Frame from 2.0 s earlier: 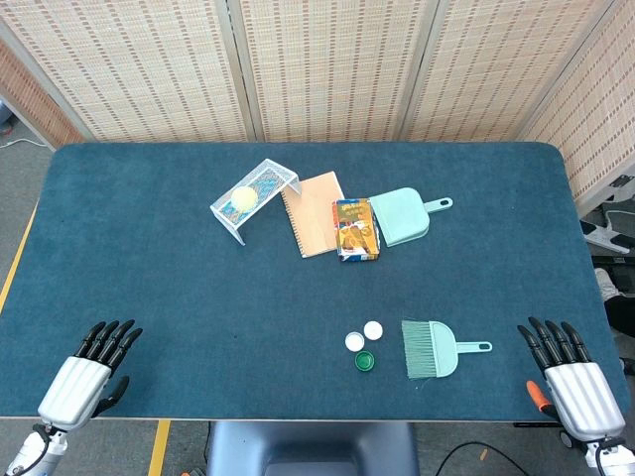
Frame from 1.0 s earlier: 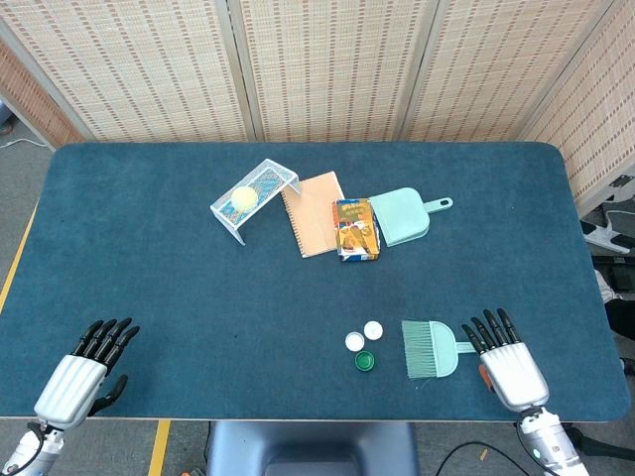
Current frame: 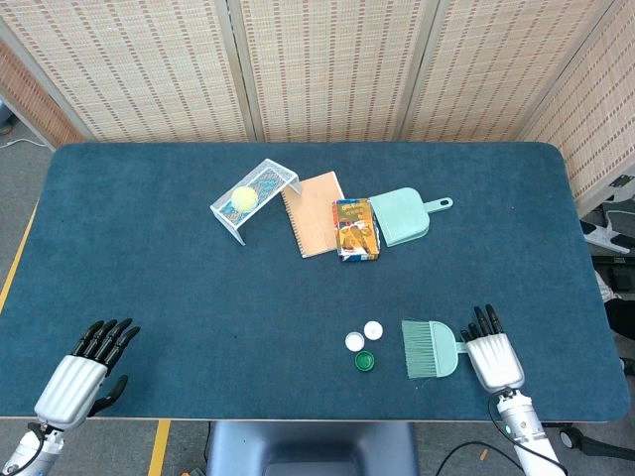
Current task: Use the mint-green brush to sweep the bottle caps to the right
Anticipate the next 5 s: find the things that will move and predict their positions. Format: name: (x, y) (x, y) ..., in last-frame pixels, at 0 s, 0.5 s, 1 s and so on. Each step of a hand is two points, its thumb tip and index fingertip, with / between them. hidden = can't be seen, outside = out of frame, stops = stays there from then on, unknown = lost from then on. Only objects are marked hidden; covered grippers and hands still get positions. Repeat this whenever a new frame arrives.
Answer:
mint-green brush: (440, 349) (440, 350) (438, 348) (447, 345) (426, 347) (362, 349) (321, 352) (360, 333) (392, 322) (436, 308) (483, 295)
white bottle cap: (354, 341) (354, 341) (354, 341) (354, 341) (354, 341) hidden hidden hidden (363, 335) (362, 313) (361, 310)
green bottle cap: (364, 361) (364, 361) (364, 361) (364, 361) (364, 361) hidden hidden (364, 361) (390, 361) stops
left robot hand: (125, 376)/(139, 328) (125, 377)/(139, 328) (125, 377)/(139, 329) (125, 377)/(138, 329) (126, 378)/(140, 329) (121, 373)/(134, 324) (119, 366)/(130, 316) (119, 365)/(131, 315) (121, 365)/(133, 316) (123, 365)/(136, 318) (127, 366)/(140, 319)
right robot hand: (474, 356)/(461, 332) (473, 355)/(463, 335) (472, 354)/(462, 335) (483, 351)/(471, 331) (465, 348)/(451, 328) (408, 339)/(411, 329) (358, 339)/(364, 330) (393, 324)/(398, 316) (428, 313)/(432, 305) (473, 302)/(478, 294) (521, 293)/(528, 285)

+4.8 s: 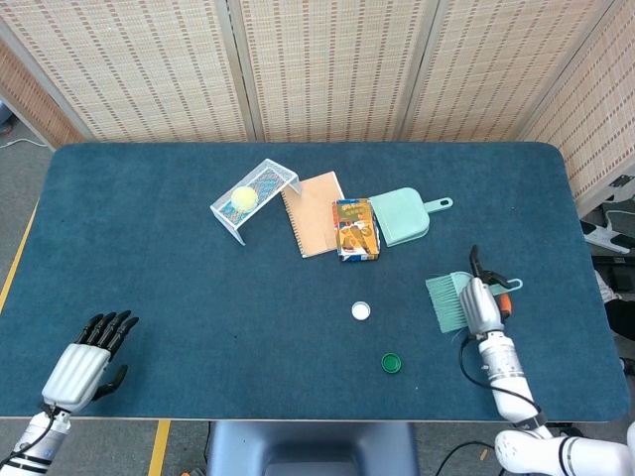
mint-green brush: (466, 298) (507, 289) (452, 298) (395, 352) (396, 353) (426, 340) (471, 321) (490, 305) (453, 300) (368, 319) (356, 316)
green bottle cap: (391, 363) (391, 363) (391, 363) hidden hidden hidden hidden hidden hidden (486, 309) (486, 309)
right robot hand: (503, 295)/(509, 287) (548, 290)/(558, 283) (493, 290)/(494, 279) (438, 335)/(444, 326) (435, 336)/(440, 329) (462, 324)/(464, 319) (507, 309)/(508, 303) (532, 298)/(539, 291) (498, 292)/(505, 283) (410, 306)/(417, 298) (393, 307)/(399, 300)

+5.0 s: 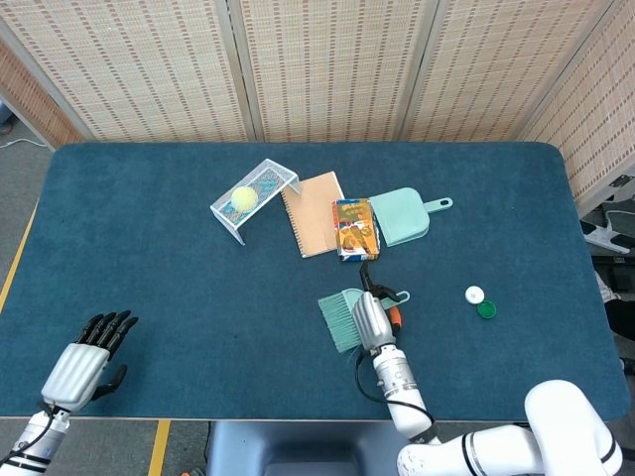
mint-green brush: (356, 316) (378, 306) (442, 295) (470, 286) (425, 290) (392, 290) (398, 286) (426, 281) (461, 277) (463, 281) (412, 296)
white bottle cap: hidden hidden (392, 303) (392, 303) hidden hidden hidden hidden hidden hidden (468, 291)
right robot hand: (393, 307)/(399, 300) (413, 299)/(415, 294) (477, 290)/(479, 284) (509, 283)/(515, 276) (465, 283)/(471, 277) (427, 282)/(428, 276) (429, 277)/(427, 272) (456, 271)/(452, 267) (492, 268)/(488, 263) (502, 276)/(505, 270) (451, 292)/(450, 281)

